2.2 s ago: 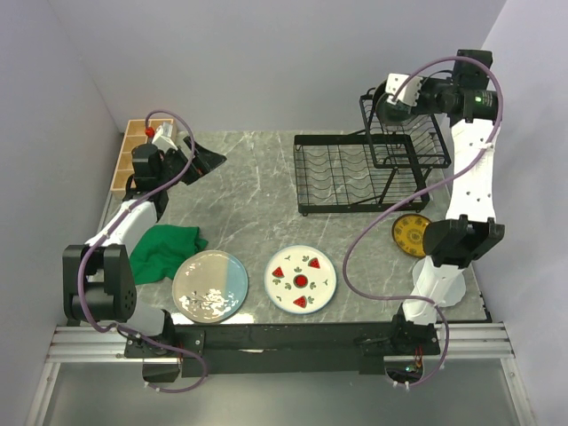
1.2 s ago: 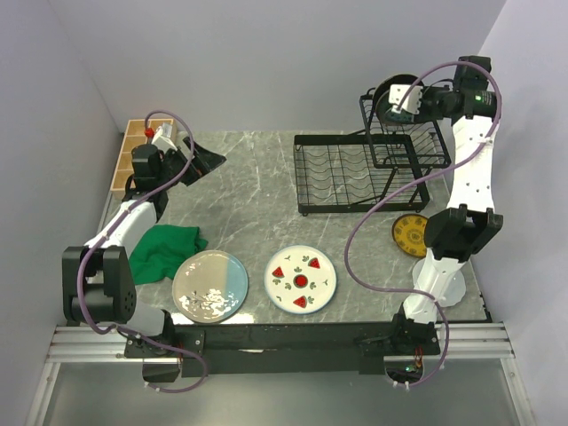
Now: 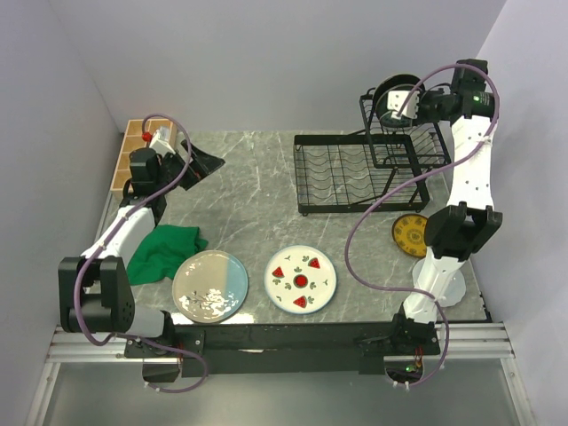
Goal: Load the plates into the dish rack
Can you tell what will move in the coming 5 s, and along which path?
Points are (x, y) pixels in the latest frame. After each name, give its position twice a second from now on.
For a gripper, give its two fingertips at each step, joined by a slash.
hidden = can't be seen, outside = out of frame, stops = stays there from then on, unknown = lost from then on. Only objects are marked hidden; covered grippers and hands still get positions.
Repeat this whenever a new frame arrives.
teal patterned plate: (402, 118) (400, 119) (399, 120) (399, 120) (402, 113) (408, 109) (411, 110) (409, 111) (405, 114) (405, 119) (404, 121)
robot's left gripper: (207, 172)/(223, 161) (207, 173)/(223, 162) (207, 173)/(223, 162) (207, 173)/(223, 162) (207, 173)/(223, 162) (206, 168)/(223, 157) (213, 155)/(229, 143) (218, 152)/(234, 140) stops
robot's right gripper: (411, 108)/(412, 107) (410, 108)/(410, 107) (409, 109)/(409, 106) (410, 108)/(410, 106) (415, 102)/(415, 101) (423, 100)/(423, 99) (429, 98)/(430, 97) (422, 102)/(422, 101) (417, 105)/(417, 104) (415, 109)/(415, 108) (414, 111)/(414, 109)

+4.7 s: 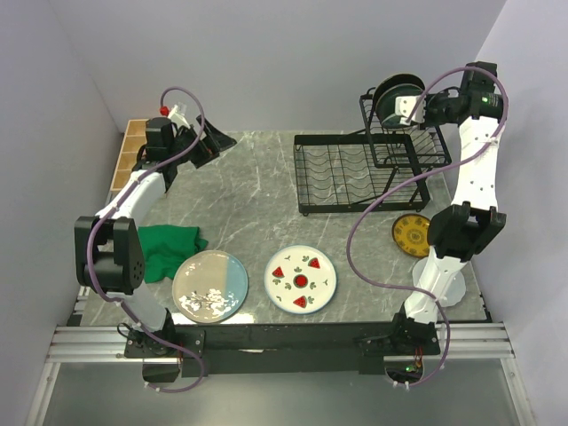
robot's left gripper: (219, 154)/(235, 142) (220, 154)/(236, 142) (220, 154)/(236, 142) (220, 156)/(237, 144) (220, 156)/(237, 144) (220, 155)/(236, 144) (220, 156)/(236, 145) (217, 158)/(234, 148) (235, 186)/(255, 178) (255, 233)/(277, 233) (260, 261)/(277, 262)
robot's right gripper: (415, 110)/(415, 108) (413, 110)/(413, 109) (414, 108)/(414, 106) (412, 106)/(412, 105) (411, 110)/(412, 99) (413, 98)/(420, 79) (412, 93)/(423, 73) (408, 97)/(420, 75) (327, 175)/(329, 153) (315, 218)/(315, 209) (314, 219)/(315, 209)

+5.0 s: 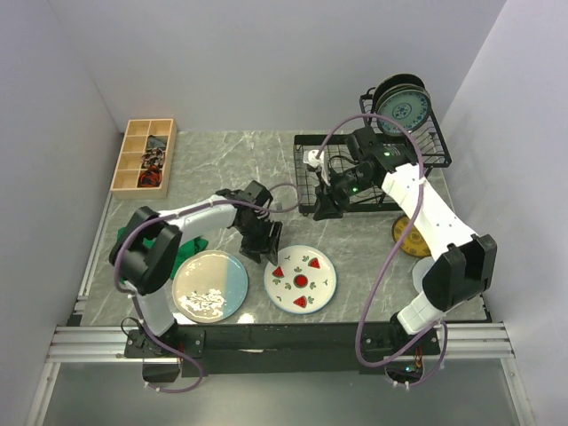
white watermelon-pattern plate: (300, 280) (300, 280) (299, 263) (294, 249) (291, 243) (296, 240) (303, 196) (337, 136) (392, 107) (434, 112) (430, 116)
robot's left gripper: (260, 262)/(277, 264) (268, 270)/(274, 271) (275, 252)/(275, 252) (266, 233)/(266, 233) (266, 226)/(266, 226) (267, 223)/(267, 224) (238, 172)/(268, 187) (220, 162)/(252, 174) (226, 167)/(256, 178) (235, 166)/(262, 178) (238, 166)/(264, 177)
robot's right gripper: (314, 219)/(315, 209) (319, 221)/(320, 210) (321, 220)/(322, 210) (315, 235)/(318, 219) (302, 225)/(306, 212) (299, 224)/(299, 223) (308, 186)/(308, 184) (339, 120)/(340, 117) (409, 91)/(410, 88) (446, 102)/(448, 100) (441, 103)/(442, 101)

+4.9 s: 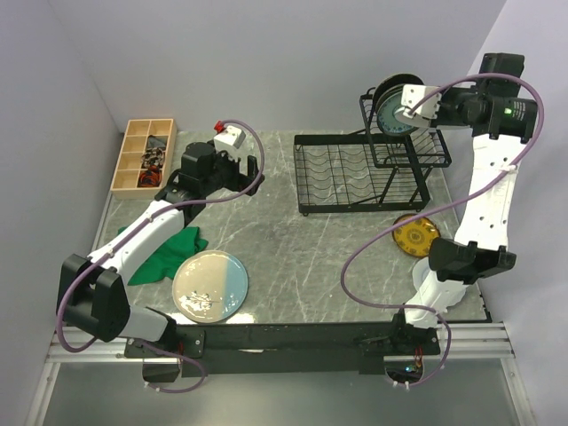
white watermelon-pattern plate: (430, 116) (424, 111) (418, 112) (411, 113) (407, 117) stops
robot's right gripper: (442, 105)/(443, 102) (436, 97)/(436, 94) (427, 99)/(428, 96) (421, 100)/(421, 97) (416, 104)/(416, 102) stops

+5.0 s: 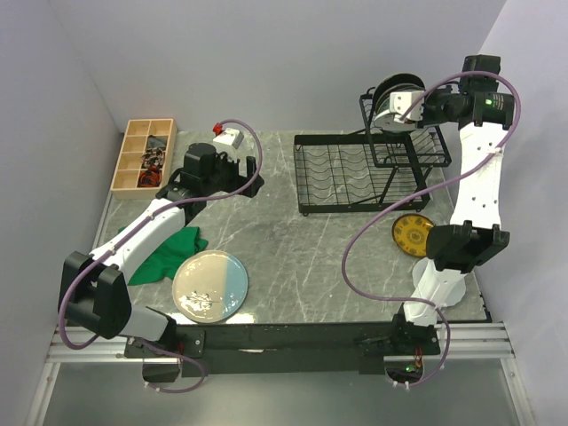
robot's left gripper: (237, 173)/(263, 181) (237, 173)/(263, 181) (236, 173)/(263, 181) (236, 173)/(263, 181) (236, 169)/(262, 177) (232, 161)/(260, 168) (227, 165)/(255, 170) (228, 170)/(256, 172) (211, 190)/(238, 180) (178, 215)/(203, 197) (163, 231)/(187, 211)
robot's right gripper: (417, 108)/(417, 102) (416, 105)/(417, 96) (415, 104)/(417, 91) (412, 107)/(416, 86) (410, 106)/(424, 71) (408, 101)/(430, 67) (406, 96)/(429, 68) (404, 92)/(429, 64) (325, 138)/(337, 102) (249, 223)/(250, 209) (230, 261)/(237, 255)

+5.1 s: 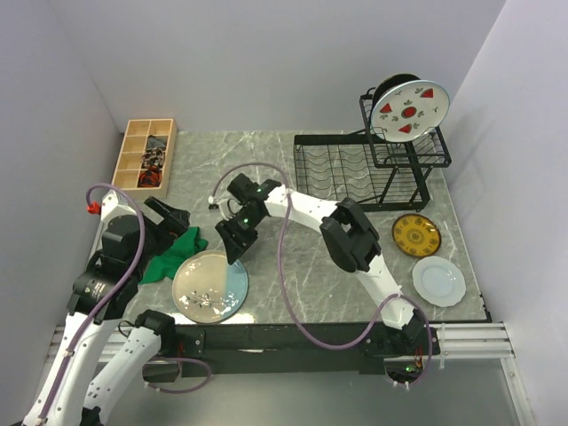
beige and blue plate: (209, 286) (216, 283) (241, 267) (268, 246) (268, 244) (270, 236) (266, 228) (273, 230) (275, 235) (289, 214) (318, 159)
robot's left gripper: (162, 232)/(186, 212) (164, 233)/(188, 213) (185, 211)/(214, 207) (221, 206)/(236, 206) (241, 226)/(250, 225) (251, 233)/(252, 233) (244, 223)/(245, 225) (253, 223)/(254, 226) (254, 228)/(255, 231) (241, 182)/(258, 205) (202, 163)/(229, 180)
robot's right gripper: (230, 263)/(237, 257) (232, 263)/(232, 263) (259, 242)/(259, 242) (288, 217)/(288, 217) (287, 214)/(287, 214) (289, 207)/(289, 207) (284, 208)/(290, 188) (292, 226)/(288, 204) (291, 223)/(290, 219) (302, 203)/(301, 200) (337, 149)/(337, 145)

